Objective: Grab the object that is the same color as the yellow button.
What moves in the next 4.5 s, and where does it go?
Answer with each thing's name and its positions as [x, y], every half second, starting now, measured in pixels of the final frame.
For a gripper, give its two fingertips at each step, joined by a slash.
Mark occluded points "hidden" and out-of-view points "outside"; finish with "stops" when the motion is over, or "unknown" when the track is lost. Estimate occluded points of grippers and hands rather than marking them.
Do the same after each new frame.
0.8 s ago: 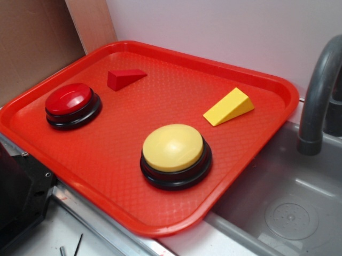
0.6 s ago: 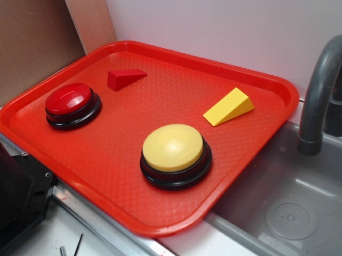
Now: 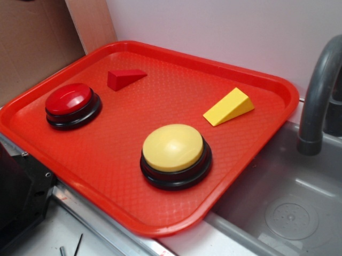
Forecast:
yellow wedge block: [230, 107] [230, 107] [230, 107] [230, 107] [230, 107] [232, 108] [235, 109] [212, 104] [176, 52] [130, 33]
robot's right gripper: outside [77, 10]/[111, 13] [150, 36]/[183, 43] [189, 66]/[222, 80] [217, 89]/[251, 106] [233, 96]/[266, 114] [238, 98]/[264, 113] [222, 99]/[246, 113] [184, 45]/[211, 52] [134, 28]/[161, 33]

